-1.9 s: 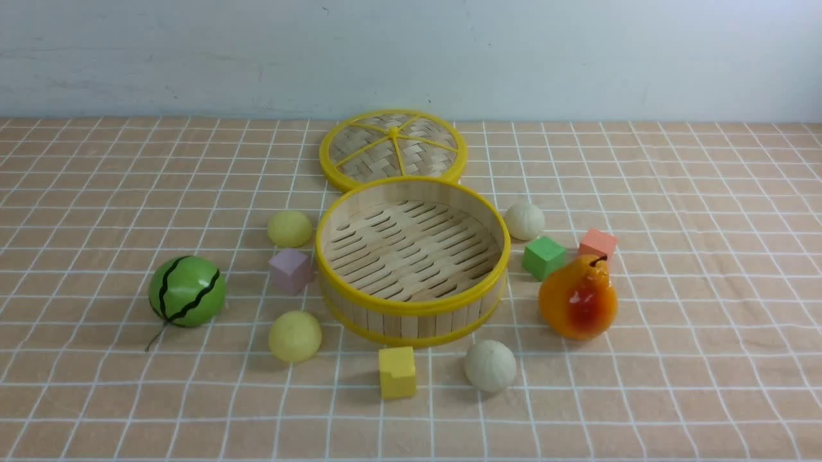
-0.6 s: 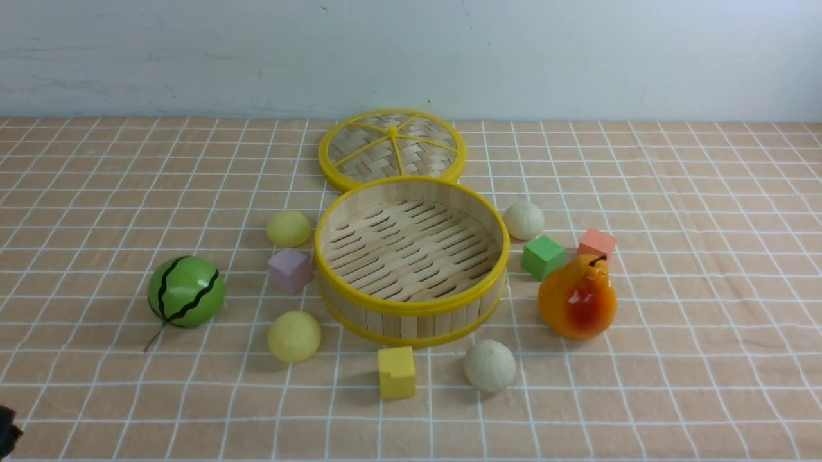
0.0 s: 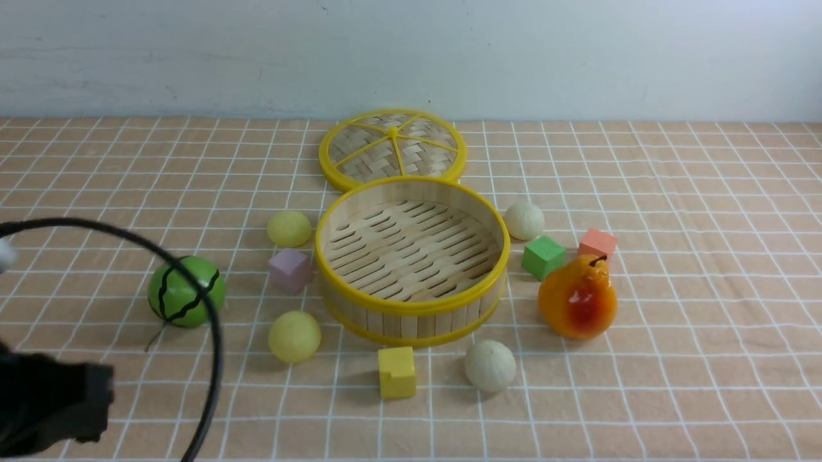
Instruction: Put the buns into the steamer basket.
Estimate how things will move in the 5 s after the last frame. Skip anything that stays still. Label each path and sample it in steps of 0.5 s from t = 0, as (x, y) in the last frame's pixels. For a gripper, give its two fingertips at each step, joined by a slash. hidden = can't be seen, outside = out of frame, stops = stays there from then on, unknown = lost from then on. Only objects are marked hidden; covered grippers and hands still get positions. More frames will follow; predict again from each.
yellow bun: (295, 336) (295, 336) (295, 336) (295, 336) (281, 336) (379, 257) (380, 272) stops
robot's left gripper: (101, 413)/(102, 413) (279, 348)/(279, 348) (295, 316)/(316, 320) (298, 315)/(323, 322) (297, 315)/(297, 315) (394, 242)/(394, 242) (376, 250)/(407, 259) (267, 201)/(302, 203) (277, 197)/(305, 199) (285, 212)/(311, 214) (288, 210)/(304, 211)

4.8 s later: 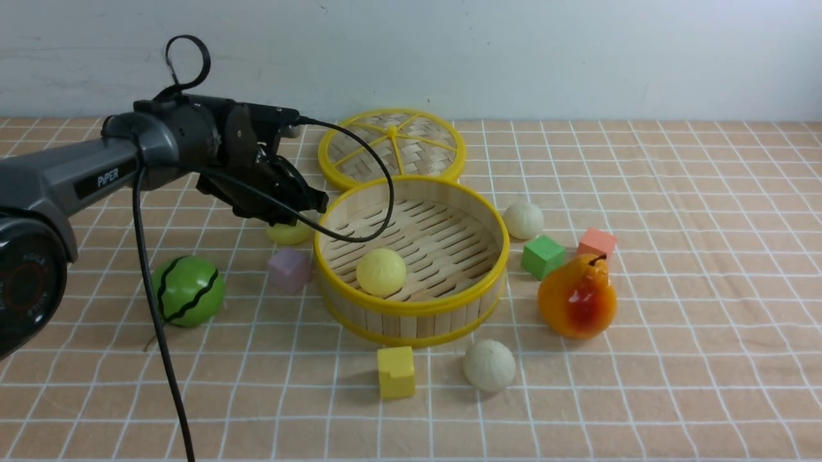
yellow bun: (289, 227) (277, 223) (320, 210) (383, 200) (382, 221) (381, 234) stops
robot's left gripper: (288, 211)/(305, 213) (295, 213)/(295, 213) (287, 138)/(287, 138) (394, 180)/(394, 180) (368, 213)/(398, 224) (296, 93)/(296, 93) (162, 308)/(162, 308) (131, 361)/(131, 361) stops
robot's right gripper: outside outside outside outside outside outside outside outside (810, 402)/(812, 402) (532, 347)/(540, 343) (476, 342)/(505, 330)

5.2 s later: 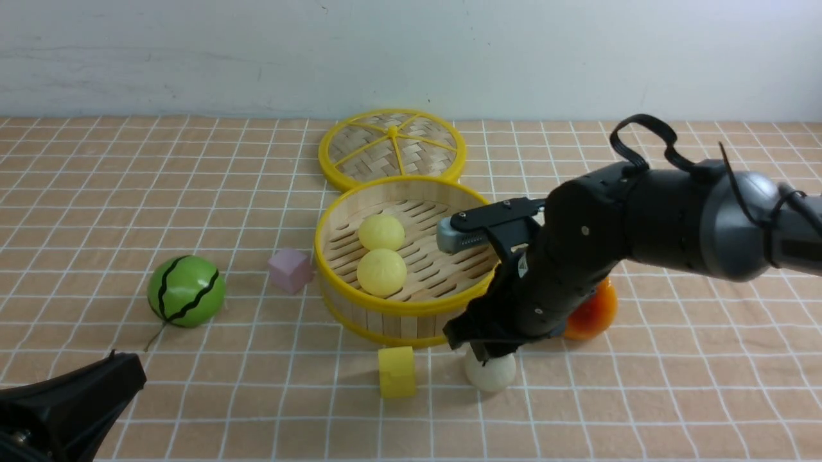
white bun: (489, 366) (490, 355) (484, 305) (453, 272) stops
white bun: hidden hidden hidden hidden hidden (523, 221) (523, 220) (523, 217) (487, 220) (452, 223) (437, 227)
robot's right gripper: (473, 352)/(502, 340) (474, 356)/(488, 350) (474, 262)/(476, 262) (442, 266)/(458, 261) (509, 172)/(541, 167) (513, 204)/(536, 202) (512, 212)/(534, 210) (523, 206)/(524, 206) (512, 148)/(514, 147) (437, 212)/(442, 211) (441, 175)/(475, 167)

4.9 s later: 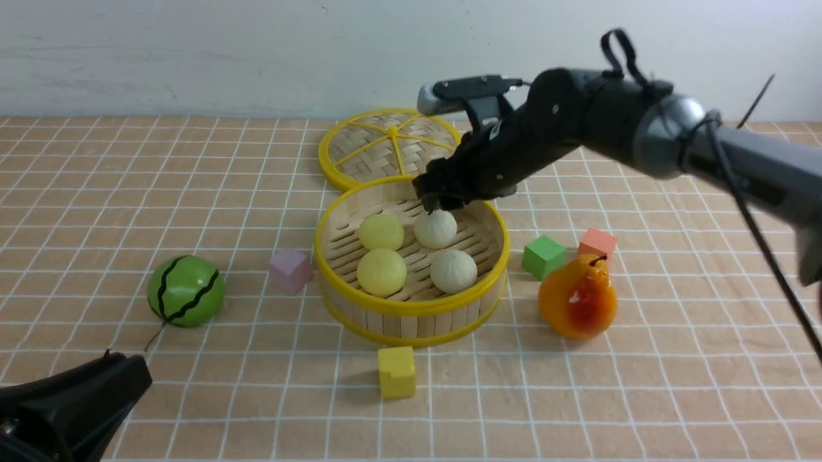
robot's left gripper: (126, 365)/(142, 367) (125, 365)/(142, 367) (125, 366)/(143, 368) (125, 368)/(145, 370) (124, 367)/(146, 369) (124, 368)/(147, 370) (123, 368)/(148, 370) (80, 370)/(105, 371) outside stops
robot's right gripper: (425, 203)/(458, 194) (592, 179)/(592, 179) (760, 375)/(761, 375) outside outside outside stops

